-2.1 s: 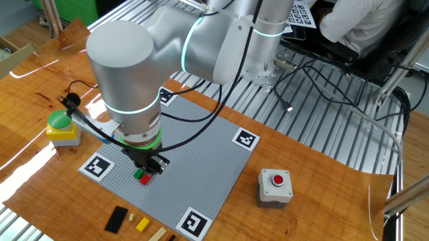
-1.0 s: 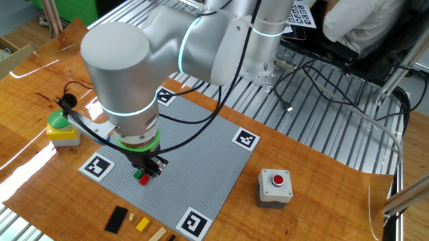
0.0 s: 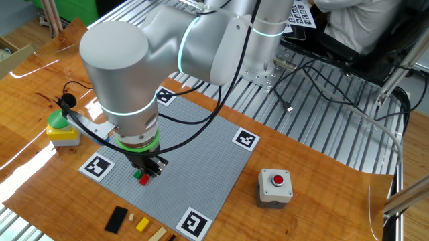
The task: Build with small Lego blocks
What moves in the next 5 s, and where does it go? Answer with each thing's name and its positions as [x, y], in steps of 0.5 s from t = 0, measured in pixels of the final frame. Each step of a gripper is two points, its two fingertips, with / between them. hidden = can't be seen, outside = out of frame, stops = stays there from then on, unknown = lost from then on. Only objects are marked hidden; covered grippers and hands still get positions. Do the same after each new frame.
gripper: [152, 175]/[146, 172] [151, 175]/[146, 172] [150, 175]/[145, 171] [140, 187]/[134, 182] [133, 193]/[127, 189] [127, 205]/[120, 200] [126, 214]/[113, 207] [124, 219]/[111, 212] [126, 219]/[114, 212] [127, 221]/[114, 214] [126, 220]/[116, 216]

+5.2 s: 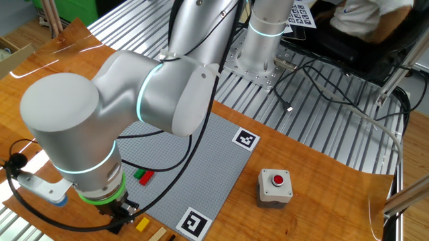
wide black Lego plate: [119, 221] [126, 211] [139, 197] [150, 187] [155, 184] stops
gripper: [126, 220]/[117, 216] [131, 212]/[122, 207] [149, 194]/[140, 189] [159, 183]/[151, 178] [161, 184]/[153, 179] [164, 184]/[156, 179] [165, 185]/[156, 180] [166, 185]/[155, 179] [168, 185]/[157, 178] [163, 180]/[162, 180] [161, 180]/[161, 180]

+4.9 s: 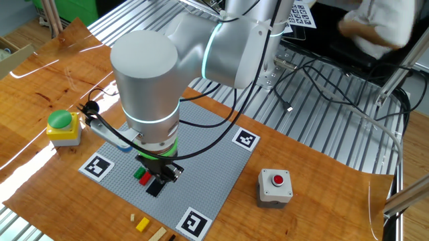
gripper: [162, 180]/[162, 180] [160, 183]/[160, 183] [162, 181]/[162, 181] [160, 181]/[160, 181] [158, 182]/[158, 182] [156, 182]/[156, 182] [156, 186]/[156, 186] [156, 183]/[156, 183] [153, 187]/[153, 187] [147, 201]/[141, 197] [139, 213]/[132, 209]

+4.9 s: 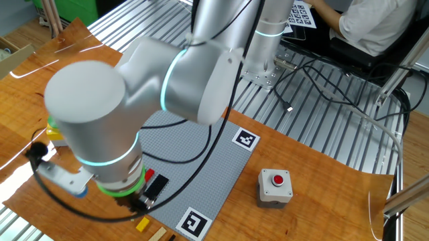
small tan Lego brick: [132, 218] [132, 218] [132, 218] [132, 218] [133, 218] [145, 210] [151, 204] [158, 196] [165, 187] stops
gripper: [141, 210]/[134, 206] [137, 216]/[130, 213] [137, 218]/[130, 215] [137, 219]/[130, 216] [136, 217]/[134, 216] [144, 212]/[142, 211] [160, 196]/[158, 195] [165, 188]/[163, 187] stops

